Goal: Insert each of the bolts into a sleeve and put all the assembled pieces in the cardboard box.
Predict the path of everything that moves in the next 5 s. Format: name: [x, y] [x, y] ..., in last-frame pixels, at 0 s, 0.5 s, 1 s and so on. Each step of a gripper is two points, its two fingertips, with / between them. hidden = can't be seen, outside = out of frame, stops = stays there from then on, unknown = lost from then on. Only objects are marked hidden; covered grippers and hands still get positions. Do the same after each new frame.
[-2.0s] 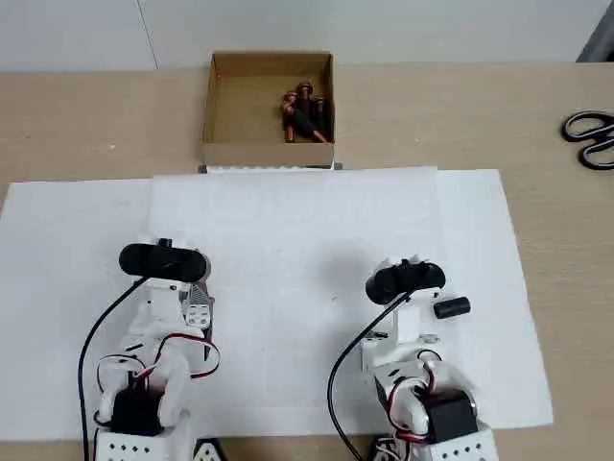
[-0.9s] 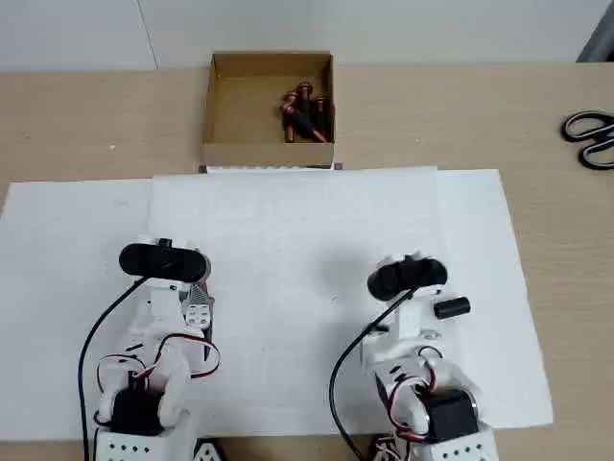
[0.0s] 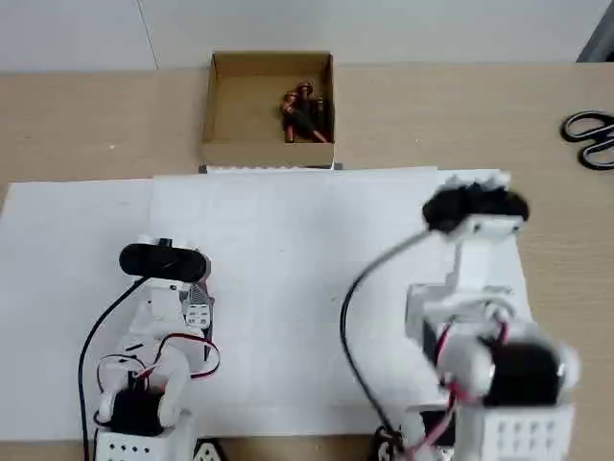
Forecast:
black sleeve: hidden [452, 307] [452, 307] [452, 307] [452, 307] [452, 307] [452, 307] [449, 303] [453, 296] [460, 287] [461, 287]
right gripper: [430, 288]/[438, 288] [442, 282]/[452, 288] [457, 300]/[469, 313] [457, 297]/[476, 319] [454, 287]/[478, 317] [441, 286]/[467, 316] [431, 296]/[461, 322] [437, 293]/[454, 317] [446, 285]/[458, 307] [455, 277]/[465, 297] [455, 277]/[465, 297]

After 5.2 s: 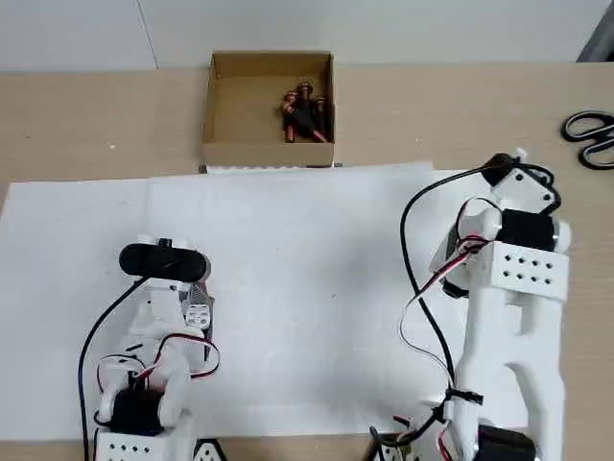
black sleeve: [460, 289] [458, 306] [458, 306] [456, 311] [455, 319] stops
copper bolt: [201, 280] [201, 280] [201, 280] [201, 280] [201, 280] [201, 280] [201, 280] [201, 280] [202, 284] [202, 248] [222, 244]
left gripper: [189, 276]/[196, 277] [182, 274]/[189, 275] [161, 262]/[169, 263] [182, 262]/[194, 265] [184, 277]/[205, 280] [176, 272]/[209, 272] [177, 275]/[210, 276] [181, 283]/[211, 285] [195, 287]/[209, 289] [197, 247]/[210, 255] [209, 239]/[217, 250]
right gripper: [453, 279]/[464, 299] [445, 296]/[463, 311] [445, 296]/[463, 311] [443, 302]/[464, 315] [439, 310]/[464, 320] stops

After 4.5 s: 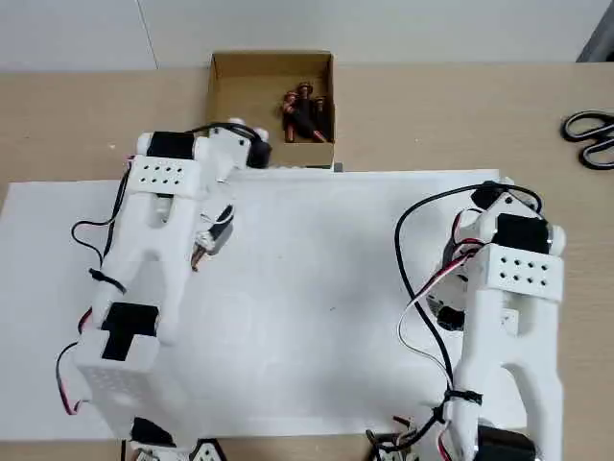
copper bolt: [202, 248] [222, 244] [242, 240] [257, 236] [257, 236] [257, 236] [257, 236] [257, 236] [258, 235] [258, 235] [250, 232]
left gripper: [197, 247]/[210, 255] [209, 239]/[217, 250] [221, 232]/[223, 246] [231, 220]/[230, 236] [234, 193]/[238, 207] [217, 202]/[241, 203] [212, 240]/[233, 252] [219, 228]/[241, 248] [222, 230]/[238, 249] [226, 232]/[236, 250] [233, 223]/[239, 230]
right gripper: [439, 310]/[464, 320] [443, 311]/[467, 321] [446, 311]/[470, 322] [449, 311]/[473, 323] [449, 311]/[473, 323] [449, 311]/[473, 323] [449, 313]/[473, 325] [449, 313]/[473, 325] [449, 312]/[473, 324] [450, 311]/[474, 323] [449, 302]/[469, 317]

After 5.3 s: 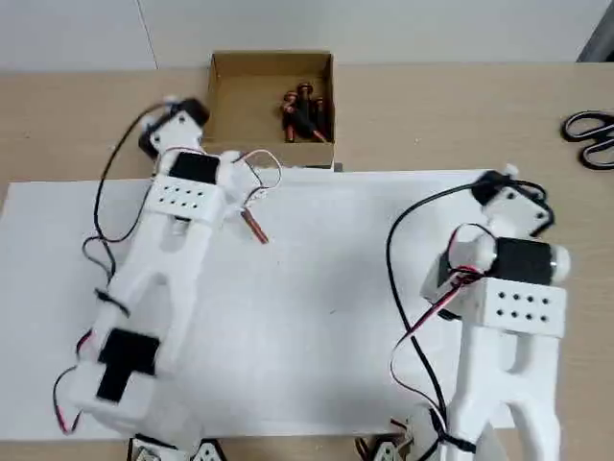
black sleeve: [451, 307] [425, 284] [409, 270] hidden hidden [315, 305] [306, 313] [307, 312] hidden hidden hidden
copper bolt: [247, 217] [241, 198] [242, 215] [251, 259] [260, 267] [282, 277] [286, 275] [288, 274] [297, 289] [308, 308] [311, 313]
left gripper: [233, 209]/[244, 206] [231, 192]/[247, 191] [234, 208]/[255, 209] [237, 250]/[262, 249] [239, 253]/[268, 250] [260, 260]/[289, 257] [264, 260]/[293, 256] [265, 258]/[295, 255] [275, 272]/[304, 271] [289, 292]/[316, 297] [293, 296]/[316, 310]
right gripper: [441, 298]/[460, 312] [410, 282]/[435, 285] [393, 273]/[421, 269] [370, 286]/[395, 279] [324, 305]/[347, 294] [303, 309]/[326, 298] [295, 318]/[318, 305] [297, 317]/[320, 304] [302, 319]/[325, 306] stops

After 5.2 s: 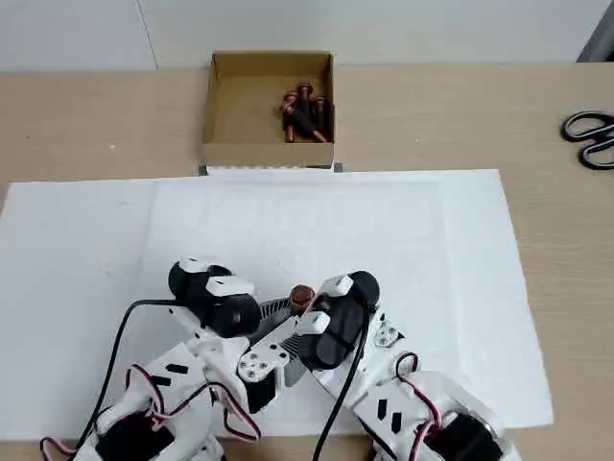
black sleeve: hidden hidden hidden hidden hidden hidden [378, 248] [330, 117] [316, 109] [302, 101] [289, 98]
copper bolt: [313, 315] [316, 320] [318, 320] hidden hidden hidden [378, 246] [329, 116] [316, 109] [302, 102] [290, 100]
left gripper: [295, 298]/[316, 316] [295, 295]/[318, 324] [272, 275]/[308, 292] [240, 276]/[265, 287] [209, 277]/[222, 282] [196, 278]/[203, 279] stops
right gripper: [303, 320]/[325, 307] [304, 320]/[326, 307] [305, 321]/[327, 308] [323, 311]/[346, 299] [341, 301]/[365, 291] [359, 292]/[384, 283] [361, 245]/[388, 239] [316, 122]/[341, 114] [303, 113]/[328, 106] [290, 103]/[315, 97] [281, 96]/[307, 90]

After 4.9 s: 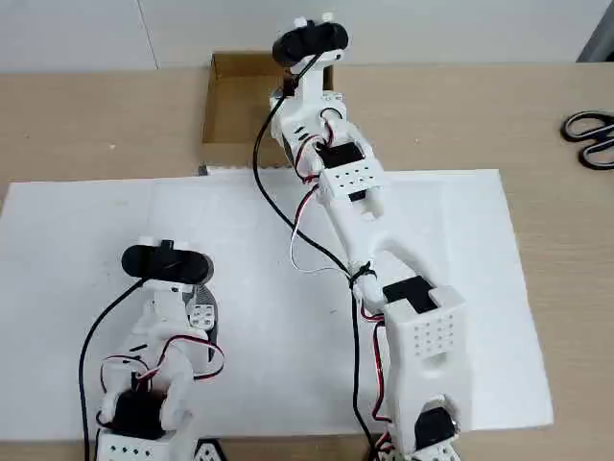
black sleeve: [291, 94] [283, 114] [271, 117] stops
copper bolt: [292, 96] [284, 116] [272, 119] stops
right gripper: [280, 96]/[304, 90] [286, 95]/[316, 88] [337, 108]/[365, 105] [408, 145]/[430, 153] [427, 194]/[447, 203] [433, 244]/[451, 252] [415, 275]/[431, 276] [412, 277]/[425, 276] stops

